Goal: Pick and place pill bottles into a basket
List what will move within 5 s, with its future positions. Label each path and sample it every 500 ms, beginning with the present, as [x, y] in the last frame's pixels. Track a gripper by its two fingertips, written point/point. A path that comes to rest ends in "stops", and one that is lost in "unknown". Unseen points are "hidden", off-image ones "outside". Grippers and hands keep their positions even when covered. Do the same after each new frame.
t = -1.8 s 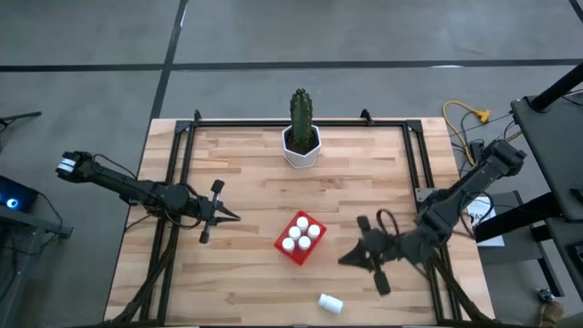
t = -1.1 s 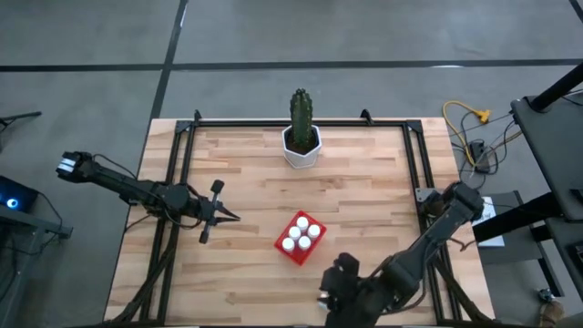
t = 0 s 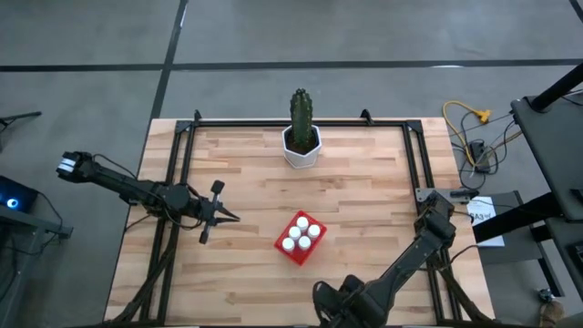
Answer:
robot's left gripper: [239, 219]/[239, 219] [239, 219]/[239, 219] [239, 220]/[239, 220] [239, 220]/[239, 220] [239, 220]/[239, 220] [239, 220]/[239, 220] [239, 220]/[239, 220] [239, 220]/[239, 220] [237, 225]/[237, 225] [239, 230]/[238, 231] [253, 226]/[245, 241]
robot's right gripper: [326, 322]/[336, 305] [335, 317]/[344, 301] [336, 316]/[344, 299] [332, 316]/[339, 300] [333, 314]/[339, 298] [330, 314]/[335, 298] [330, 313]/[335, 298] [331, 313]/[336, 301] [332, 307]/[334, 299] [316, 282]/[317, 272] [296, 252]/[297, 243]

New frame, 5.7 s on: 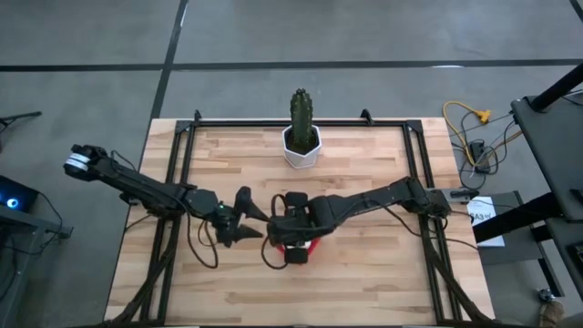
white pill bottle: hidden hidden hidden hidden hidden hidden [269, 217] [264, 217] [257, 218] stops
robot's left gripper: [269, 221]/[263, 235] [276, 225]/[271, 236] [279, 224]/[275, 234] [280, 222]/[275, 232] [281, 228]/[279, 233] [281, 226]/[278, 231] [274, 218]/[272, 224] [256, 209]/[254, 216] [253, 212]/[250, 220] stops
robot's right gripper: [286, 234]/[286, 225] [285, 233]/[285, 224] [284, 233]/[284, 224] [283, 232]/[284, 224] [284, 234]/[285, 226] [280, 234]/[281, 219] [282, 235]/[284, 215] [300, 244]/[301, 228] [305, 273]/[305, 272] [306, 273]/[306, 273] [303, 263]/[303, 263]

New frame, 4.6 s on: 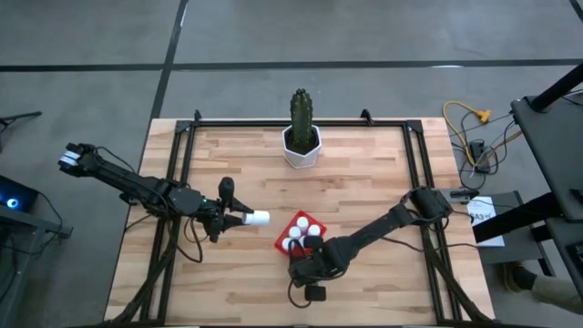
white pill bottle: [256, 218] [256, 218] [256, 218] [256, 218] [256, 218] [255, 217] [254, 217] [264, 213] [269, 217] [273, 221] [277, 223]
red basket: [301, 238] [298, 235] [294, 231] [291, 224] [291, 217] stops
robot's left gripper: [252, 213]/[250, 221] [252, 213]/[250, 221] [252, 212]/[250, 220] [252, 212]/[250, 220] [252, 212]/[249, 220] [251, 212]/[249, 220] [250, 211]/[248, 219] [260, 208]/[257, 217] [272, 202]/[268, 210] [273, 212]/[268, 220] [275, 217]/[269, 225]
robot's right gripper: [305, 272]/[305, 272] [302, 262]/[302, 262] [296, 255]/[296, 255] [287, 246]/[287, 246] [286, 240]/[286, 240] [287, 245]/[287, 244] [306, 216]/[306, 216] [337, 196]/[337, 196] [350, 198]/[350, 198] stops

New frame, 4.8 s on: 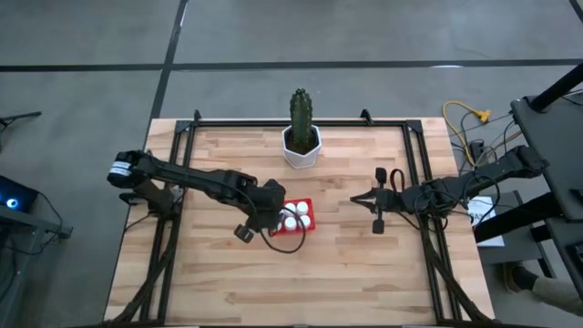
robot's left gripper: [275, 217]/[269, 224] [277, 216]/[271, 224] [279, 215]/[273, 223] [279, 217]/[274, 224] [280, 218]/[275, 225] [282, 217]/[275, 227] [284, 215]/[277, 225] [279, 204]/[275, 213] [252, 201]/[252, 202] [238, 201]/[238, 201] [237, 204]/[237, 204]
robot's right gripper: [350, 199]/[350, 199] [350, 200]/[350, 199] [350, 200]/[350, 199] [350, 200]/[350, 200] [350, 200]/[350, 200] [351, 202]/[351, 202] [351, 201]/[351, 201] [351, 199]/[351, 199] [362, 195]/[362, 195] [373, 198]/[373, 198] [374, 207]/[374, 207]

